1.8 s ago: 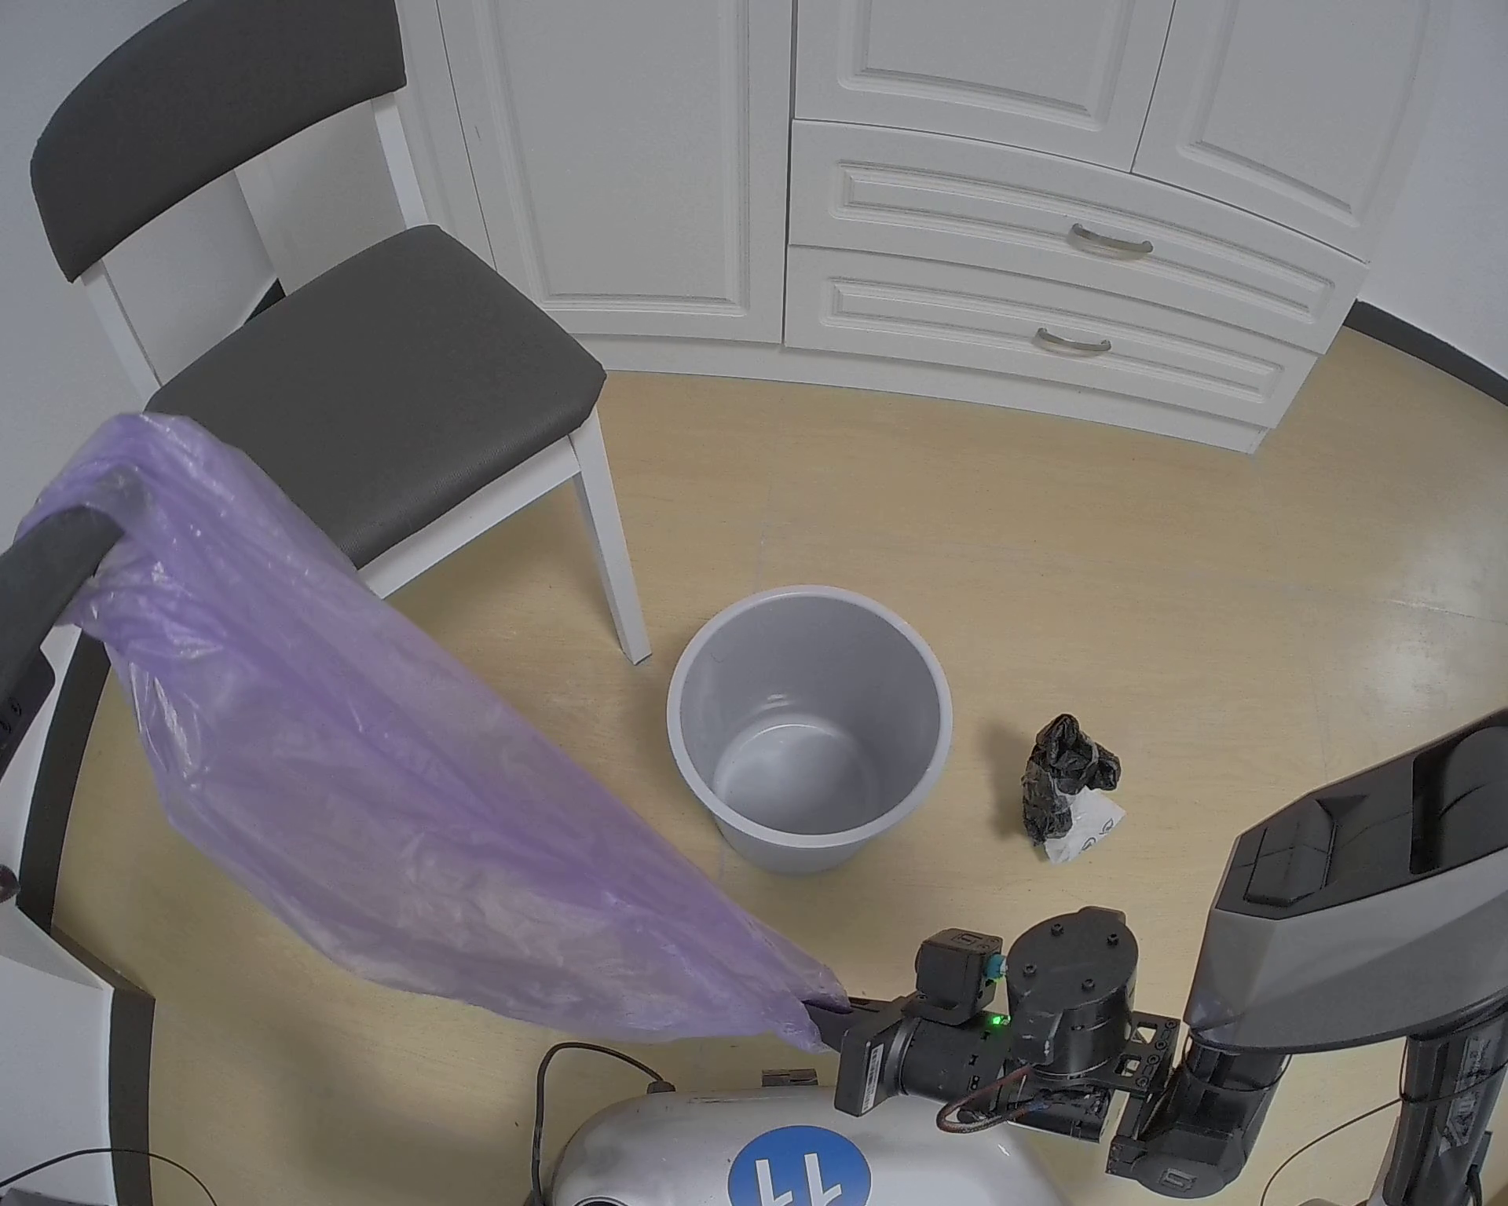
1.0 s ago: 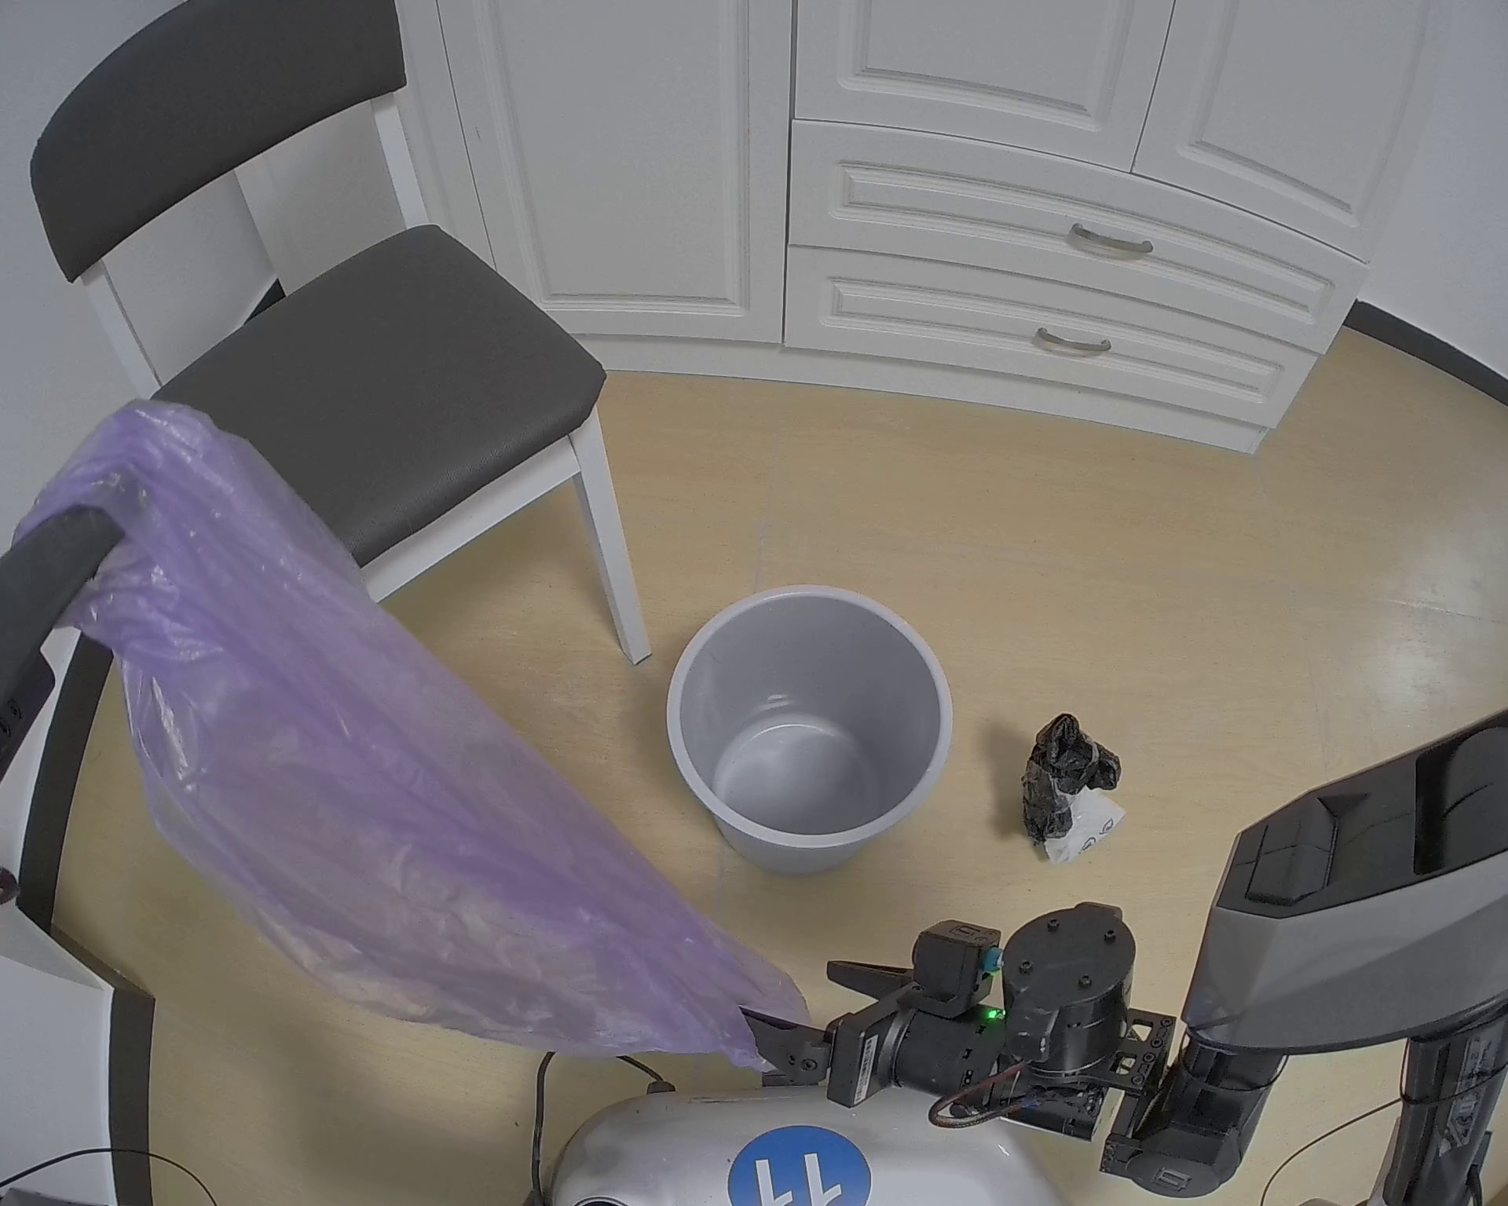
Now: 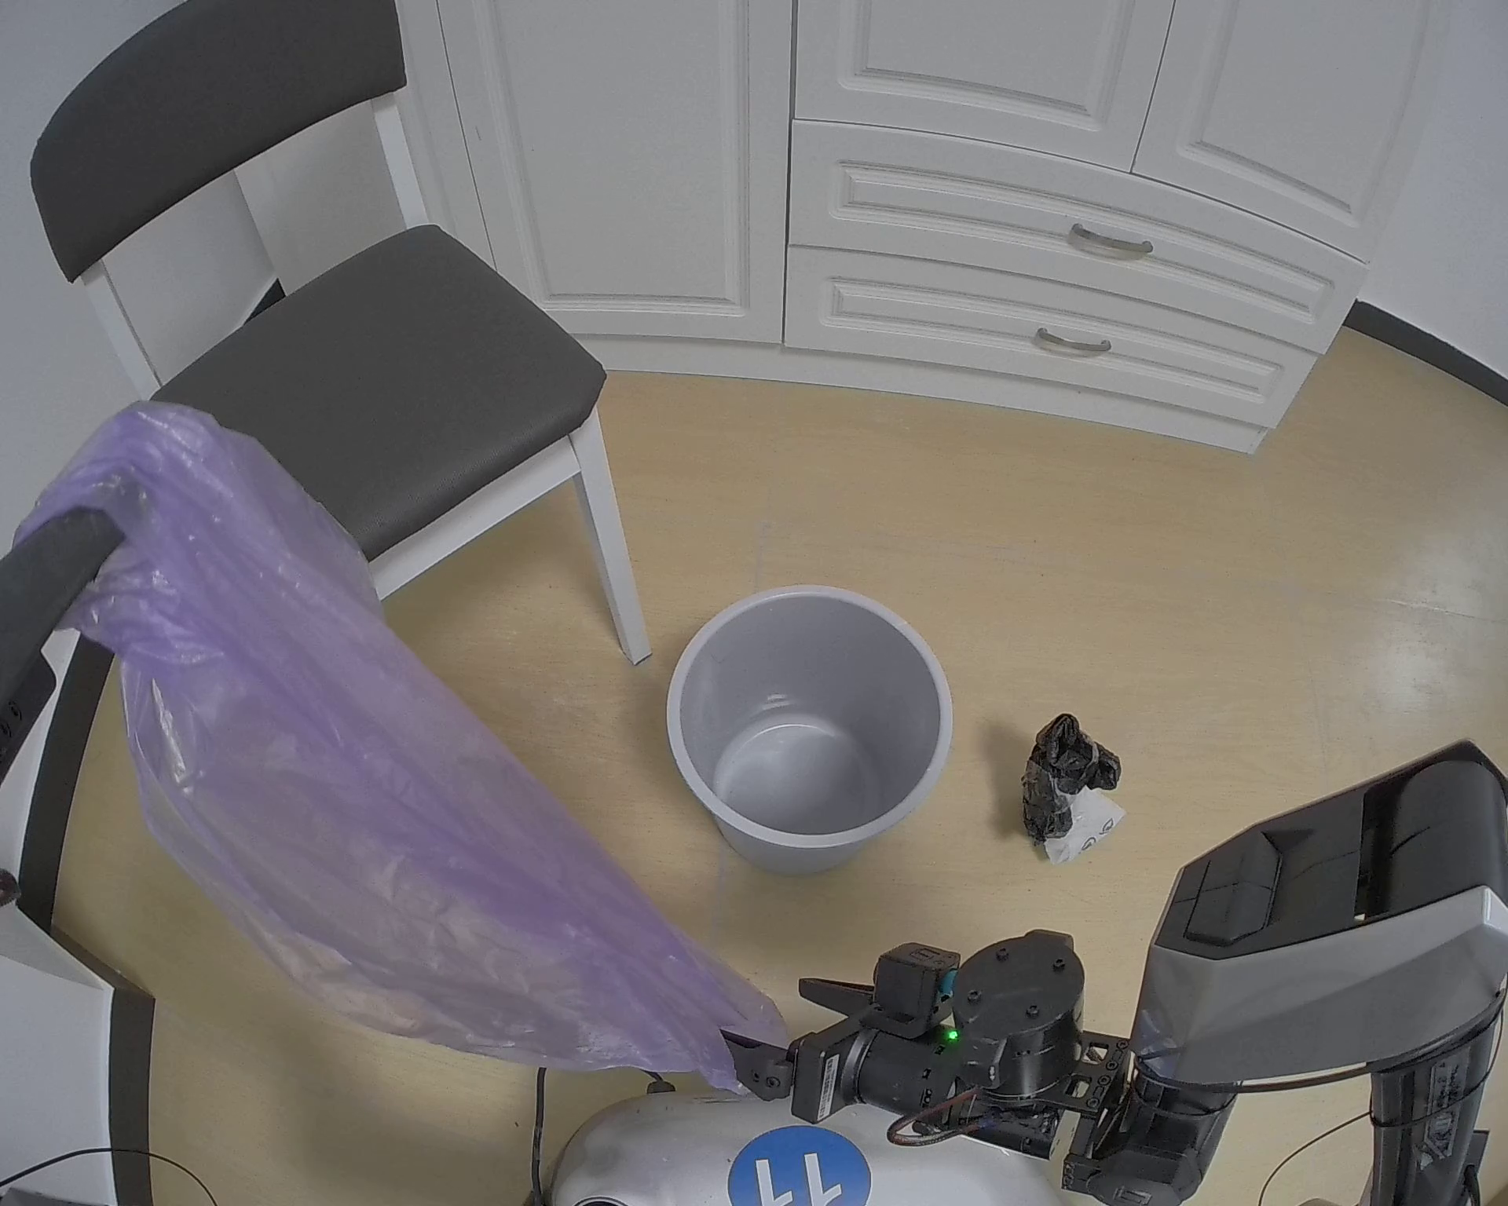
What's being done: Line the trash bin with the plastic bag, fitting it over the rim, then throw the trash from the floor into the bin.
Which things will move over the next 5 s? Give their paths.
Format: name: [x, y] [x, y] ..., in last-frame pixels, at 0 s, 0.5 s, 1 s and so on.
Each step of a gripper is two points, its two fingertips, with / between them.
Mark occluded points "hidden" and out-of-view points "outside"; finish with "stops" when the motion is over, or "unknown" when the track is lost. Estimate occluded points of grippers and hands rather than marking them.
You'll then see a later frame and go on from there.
purple plastic bag: [375, 796] [385, 774] [480, 755] [648, 752] [818, 747] [876, 709] [869, 685] [844, 661] [826, 644] [829, 650] [831, 667]
robot's left gripper: [138, 472]/[133, 475] [143, 472]/[138, 475] [211, 504]/[208, 508] [399, 577]/[402, 580] [514, 712]/[520, 716] [538, 676]/[546, 679] [515, 623]/[523, 626] [471, 620]/[478, 622] [434, 625]/[441, 627] [397, 613]/[405, 614] [377, 599]/[384, 600]
robot's right gripper: [700, 1030]/[803, 988] [741, 989]/[749, 986] [836, 853]/[841, 851] [985, 728]/[991, 727] [1134, 619]/[1140, 620] [1185, 532]/[1191, 531] [1217, 585]/[1223, 582] [1235, 528]/[1241, 527] [1244, 575]/[1250, 573] [1250, 609]/[1255, 606] [1272, 642]/[1277, 639]

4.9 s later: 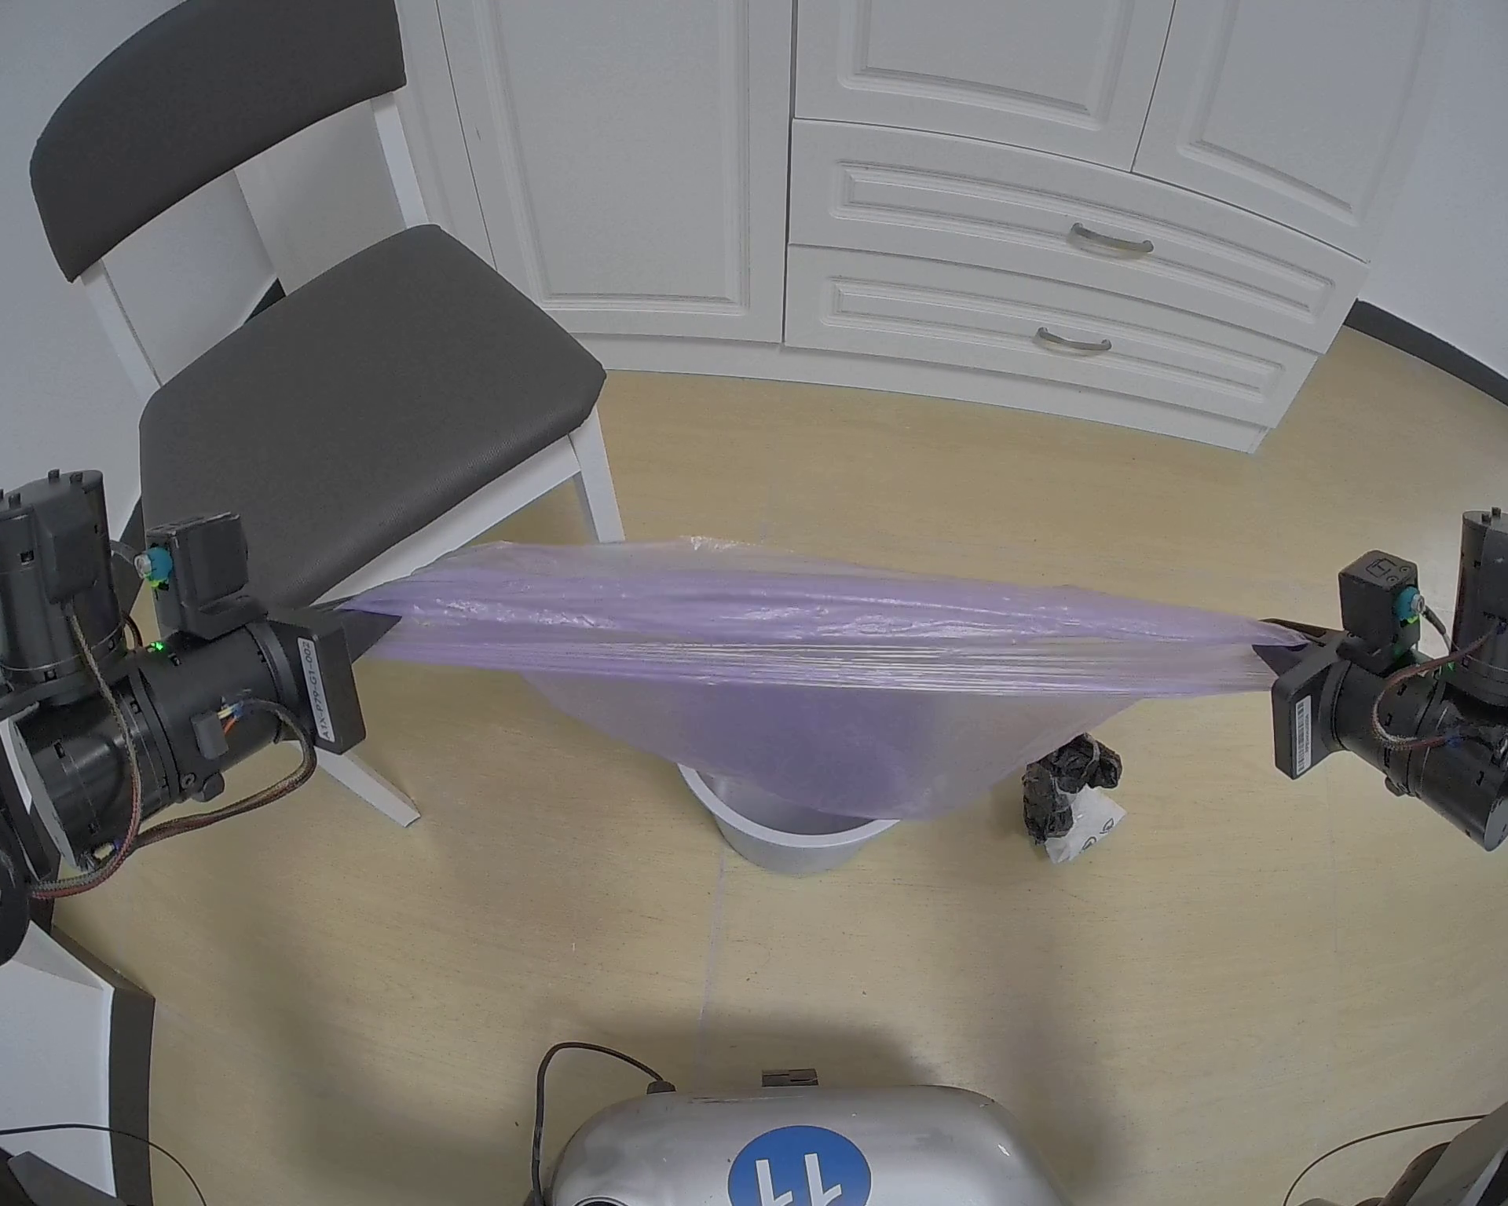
purple plastic bag: [829, 667] [836, 667] [839, 657] [835, 648] [817, 663] [840, 628] [874, 579] [907, 530] [897, 618] [878, 661] [850, 643]
robot's left gripper: [378, 600]/[385, 601] [373, 596]/[380, 596] [448, 573]/[455, 574] [489, 572]/[497, 573] [399, 557]/[407, 558] [378, 554]/[385, 555] [414, 438]/[422, 437] [653, 429]/[662, 429] [777, 496]/[787, 497] [795, 515]/[804, 514] [768, 478]/[776, 476]
robot's right gripper: [1266, 635]/[1272, 632] [1272, 632]/[1278, 628] [1228, 571]/[1234, 569] [1170, 573]/[1176, 570] [1243, 622]/[1249, 619] [1253, 651]/[1259, 646] [1249, 560]/[1255, 557] [1151, 483]/[1158, 479] [1023, 526]/[1030, 522] [963, 557]/[971, 553] [915, 536]/[922, 534]

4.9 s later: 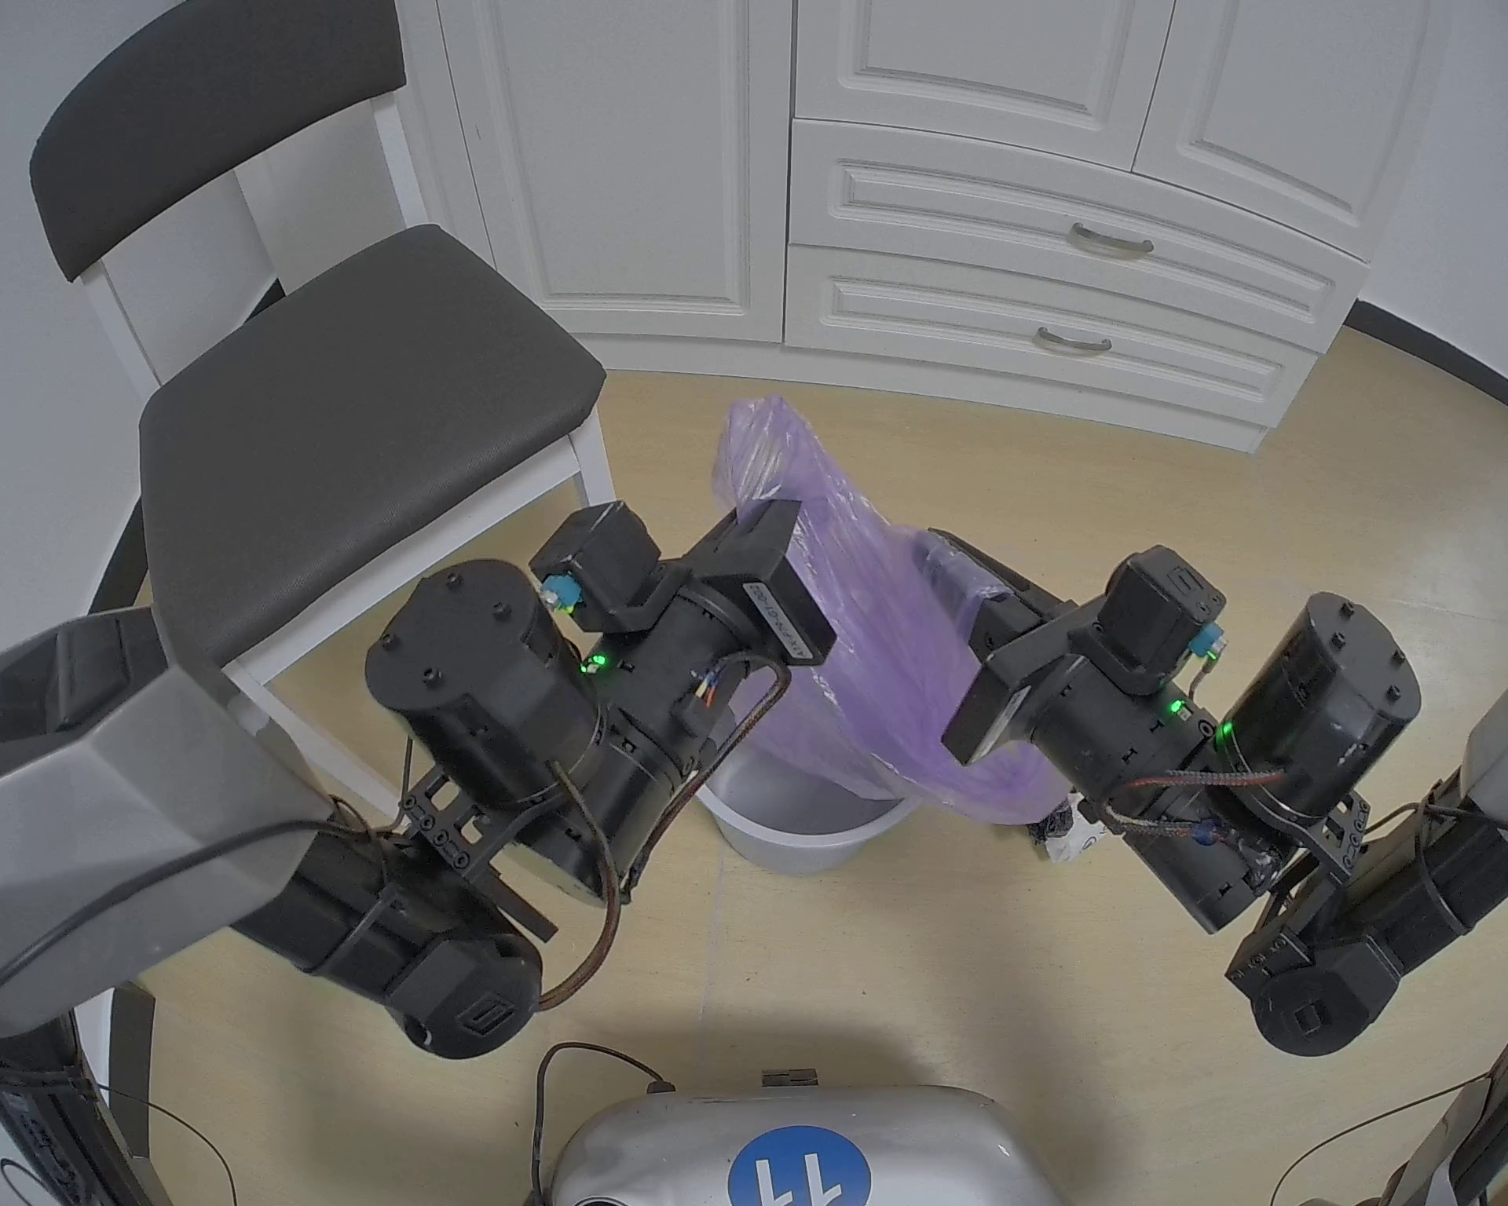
purple plastic bag: [853, 641] [837, 654] [822, 668] [814, 685] [811, 703] stops
robot's left gripper: [778, 487]/[786, 485] [769, 494]/[777, 492] [760, 527]/[768, 526] [751, 554]/[758, 553] [755, 581]/[763, 580] [734, 602]/[741, 601] [706, 631]/[712, 630] [662, 648]/[668, 647] [613, 645]/[619, 645] [573, 647]/[580, 647] [539, 646]/[545, 647]
robot's right gripper: [921, 547]/[928, 544] [893, 543]/[900, 542] [866, 581]/[872, 580] [851, 606]/[857, 604] [861, 618]/[867, 617] [879, 610]/[885, 608] [894, 612]/[900, 611] [960, 619]/[966, 618] [1043, 631]/[1048, 628] [1077, 674]/[1082, 671] [1085, 691]/[1089, 688]

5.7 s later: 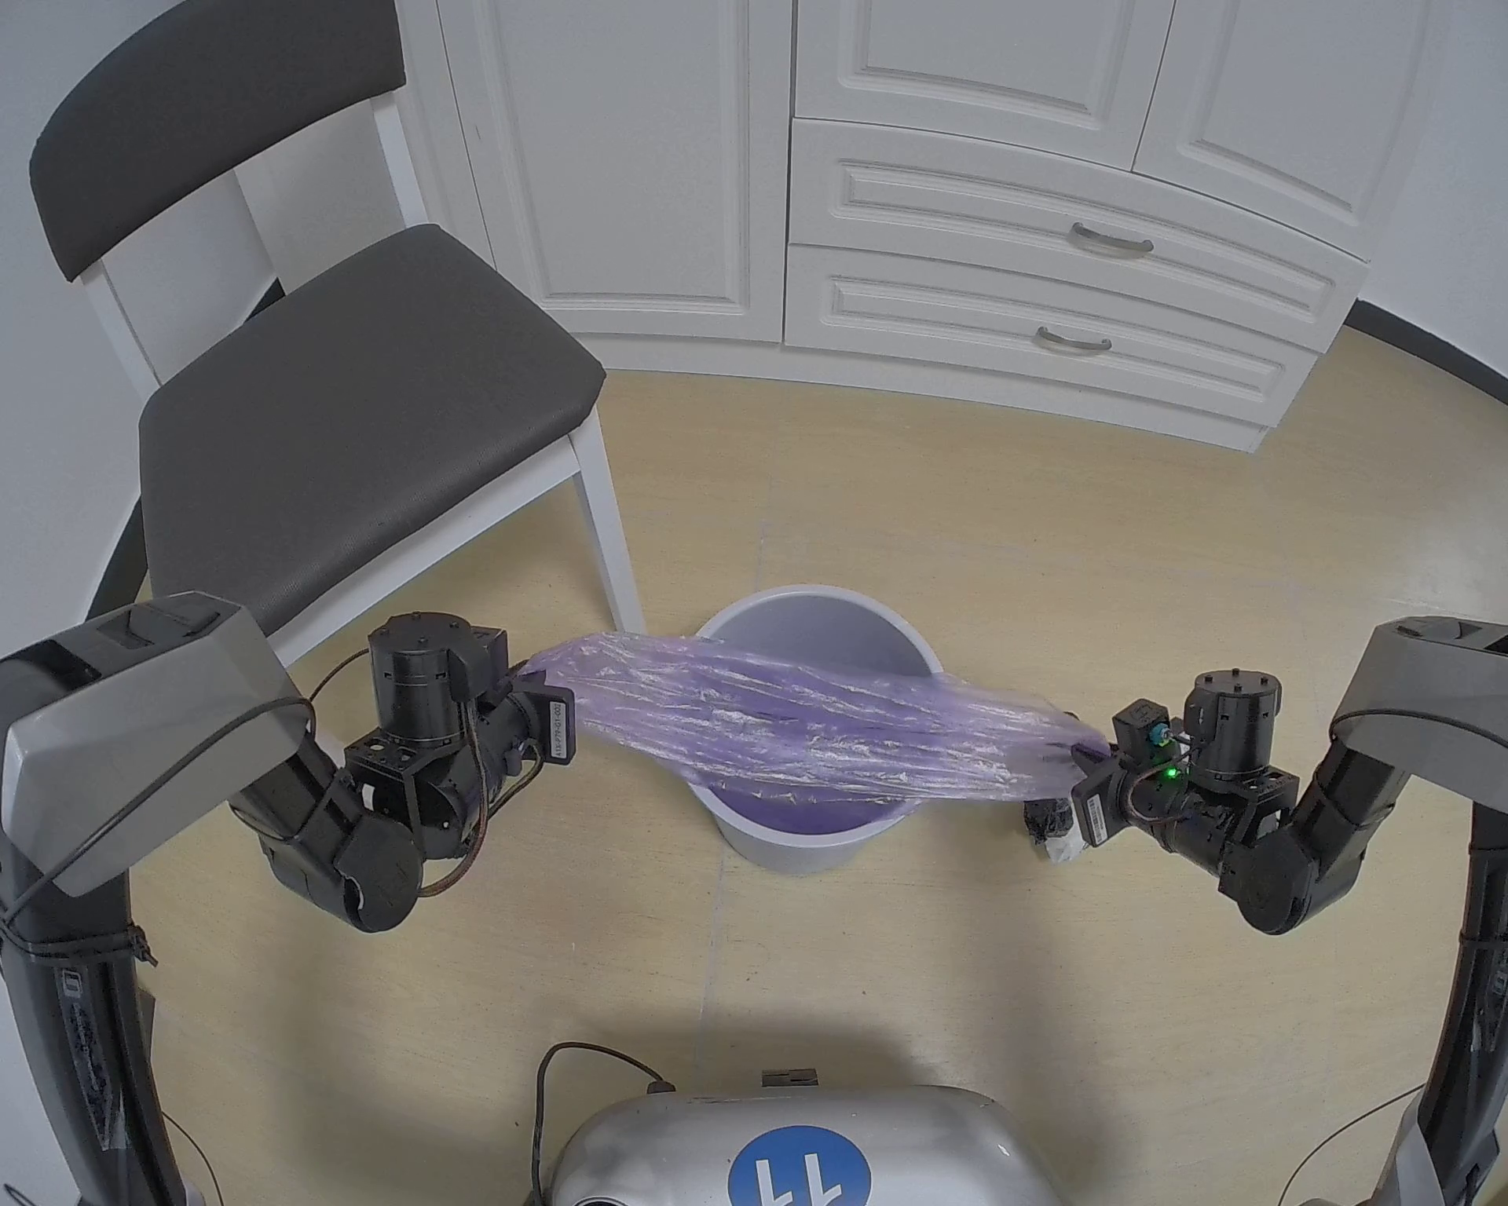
purple plastic bag: [813, 733] [811, 741] [813, 748] [821, 751] [824, 729] [813, 725] [793, 728] [770, 732] [775, 733] [793, 742] [801, 754]
robot's left gripper: [531, 669]/[538, 669] [508, 716]/[515, 718] [502, 739]/[508, 741] [518, 739]/[525, 741] [565, 682]/[571, 682] [559, 673]/[565, 672] [556, 668]/[563, 668] [582, 691]/[588, 691] [569, 688]/[576, 688] [546, 695]/[553, 696] [530, 711]/[536, 712]
robot's right gripper: [1077, 752]/[1082, 749] [1100, 780]/[1104, 778] [1121, 776]/[1126, 773] [1141, 790]/[1145, 787] [1110, 647]/[1115, 646] [1019, 660]/[1023, 660] [904, 584]/[908, 587] [823, 661]/[828, 664] [888, 647]/[892, 649] [984, 690]/[989, 689] [1065, 766]/[1070, 764]

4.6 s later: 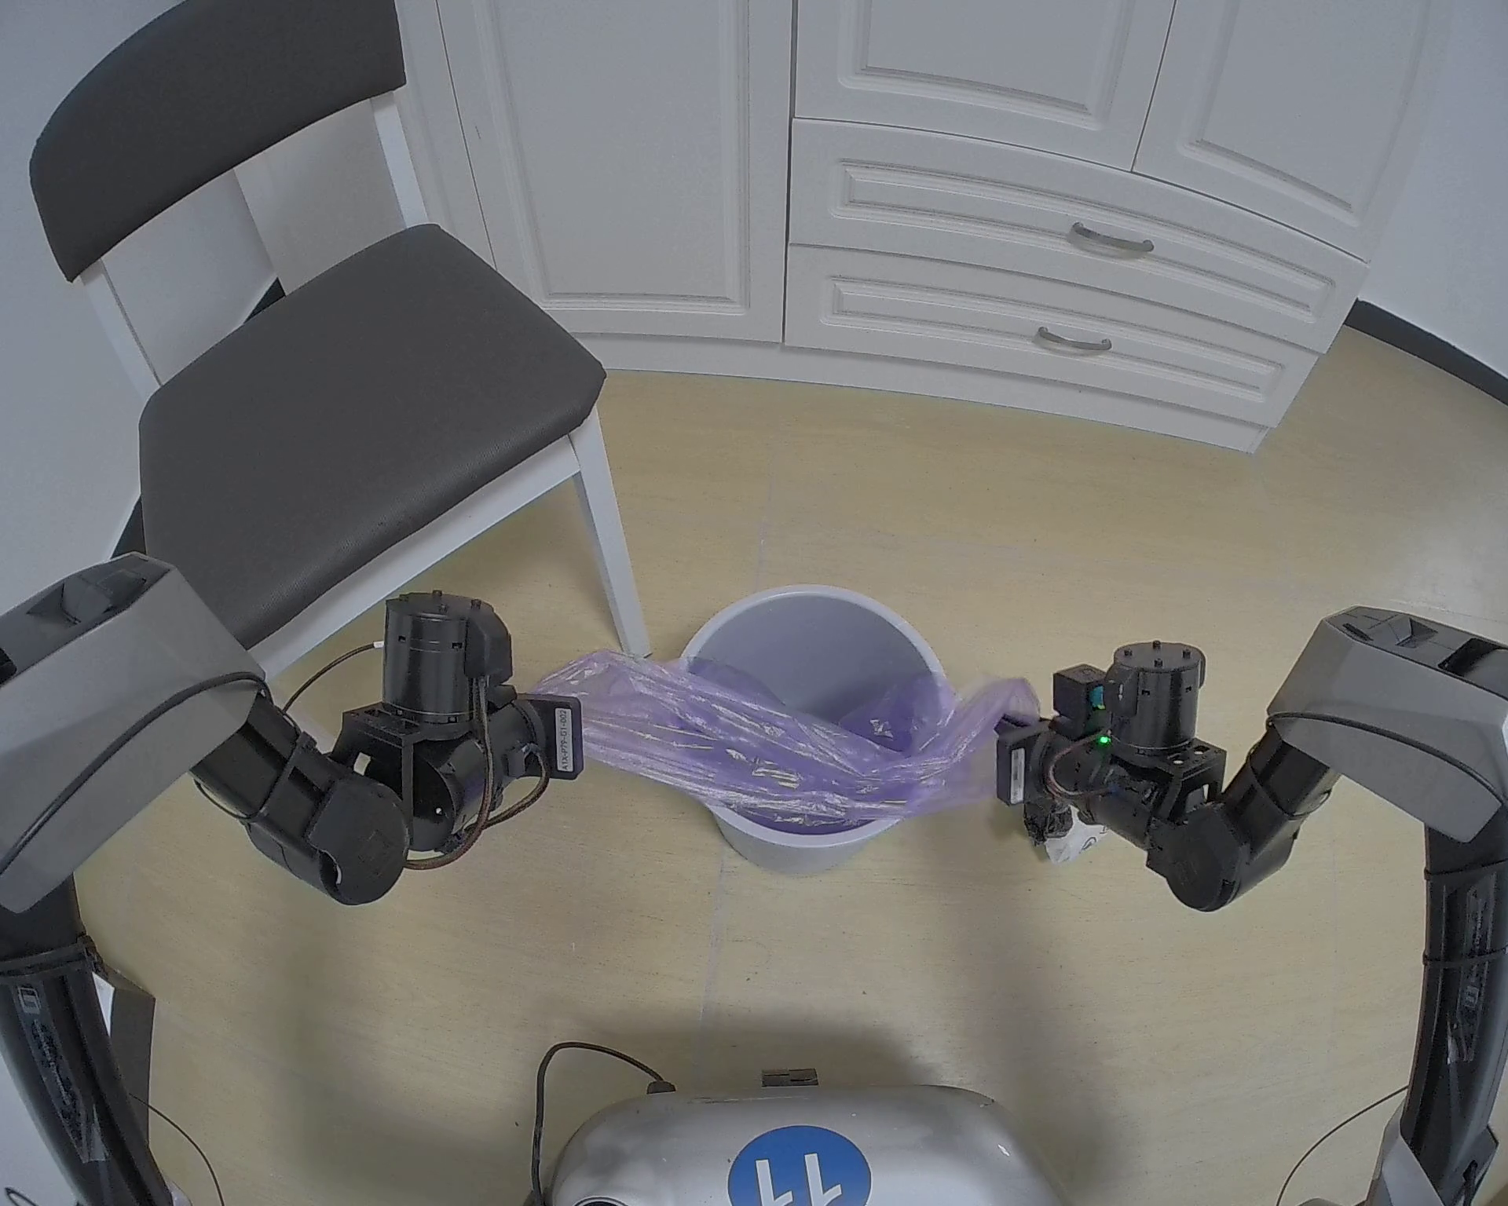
purple plastic bag: [796, 744] [802, 757] [807, 770] stops
robot's left gripper: [540, 700]/[547, 700] [528, 716]/[534, 717] [519, 769]/[525, 771] [527, 798]/[533, 800] [572, 746]/[578, 747] [605, 745]/[611, 747] [560, 744]/[567, 746] [581, 769]/[587, 770] [581, 765]/[587, 767] [578, 757]/[584, 758] [575, 748]/[581, 749]
robot's right gripper: [1001, 718]/[1006, 717] [1076, 773]/[1080, 770] [1103, 798]/[1107, 794] [1102, 823]/[1106, 819] [1096, 805]/[1100, 802] [1083, 784]/[1088, 781] [1062, 739]/[1067, 737] [1055, 756]/[1063, 751] [1022, 784]/[1087, 732] [1097, 720]/[1152, 689] [1068, 679]/[1168, 633]

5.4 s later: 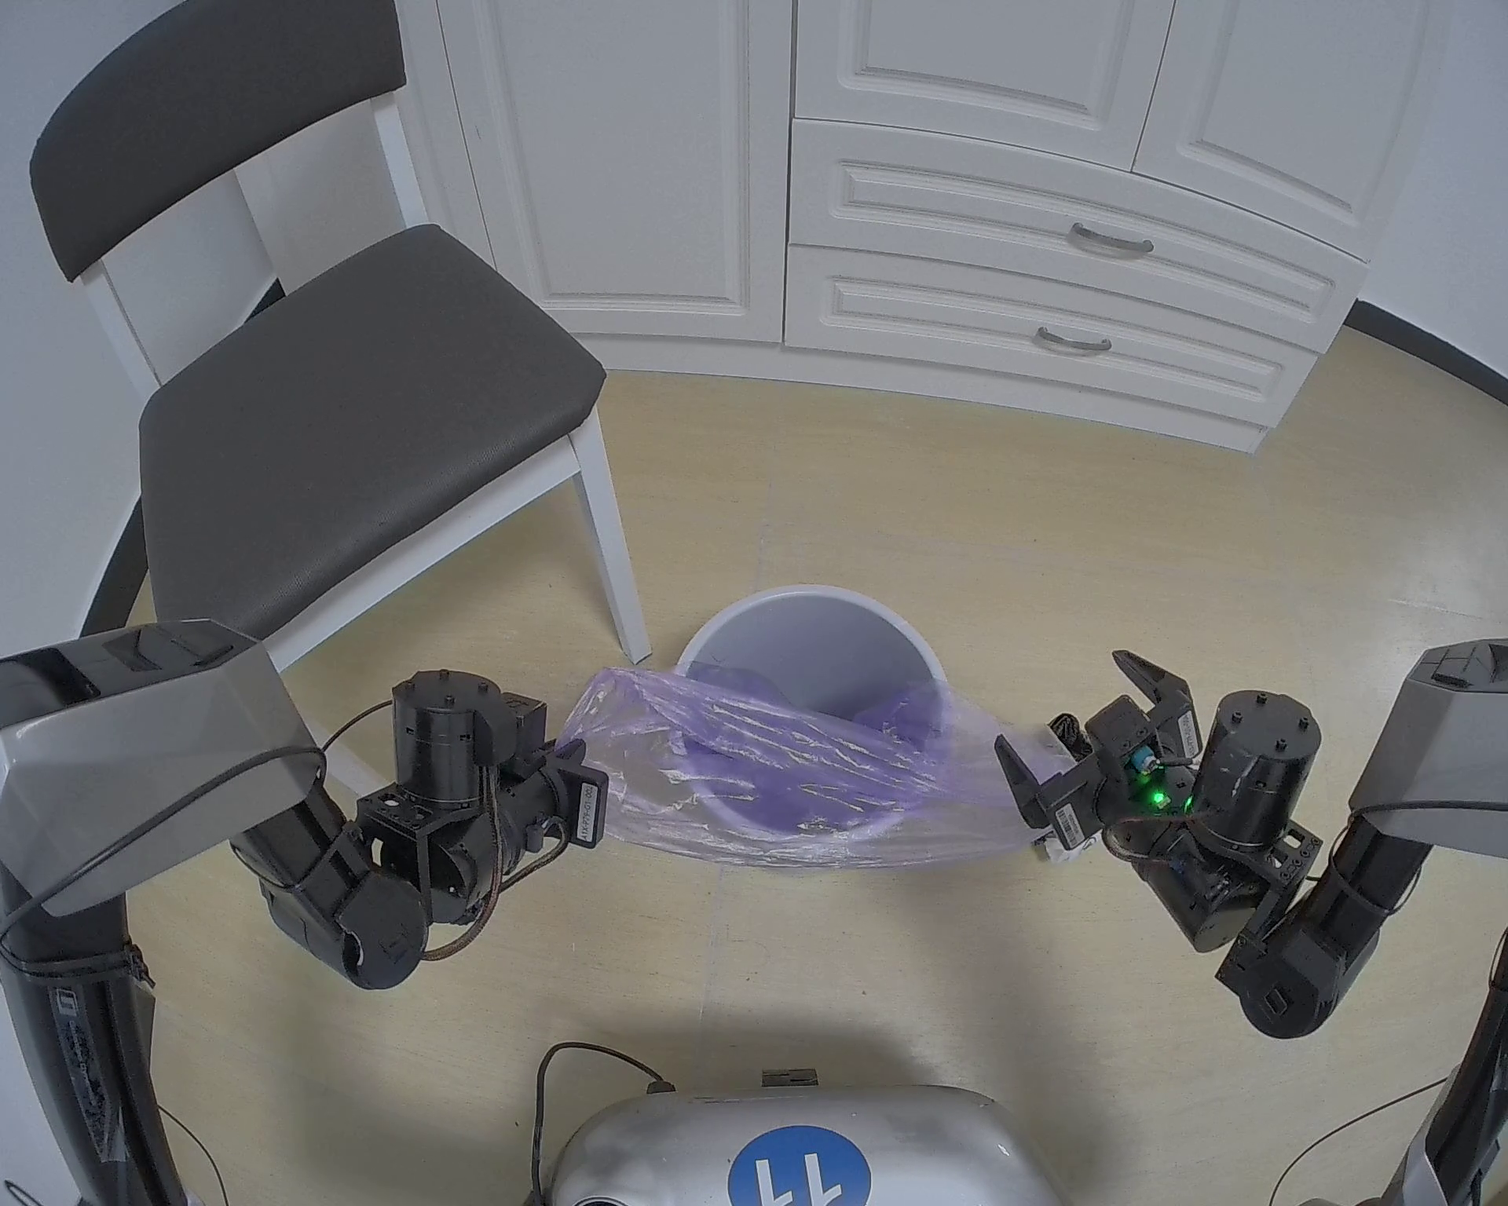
robot's left gripper: [572, 744]/[578, 746] [526, 746]/[639, 783] [480, 712]/[602, 767] [393, 579]/[531, 628] [237, 468]/[371, 495] [139, 412]/[262, 419] [148, 418]/[271, 426] [165, 431]/[289, 442] [178, 431]/[304, 448] [180, 439]/[306, 455] [185, 447]/[312, 470]
robot's right gripper: [1006, 741]/[1117, 661] [974, 807]/[1089, 704] [944, 820]/[1065, 712] [881, 801]/[990, 690] [871, 824]/[941, 673] [840, 812]/[906, 660] [833, 819]/[892, 683] [807, 811]/[862, 687] [800, 802]/[858, 686] [815, 718]/[818, 712] [831, 563]/[835, 558]

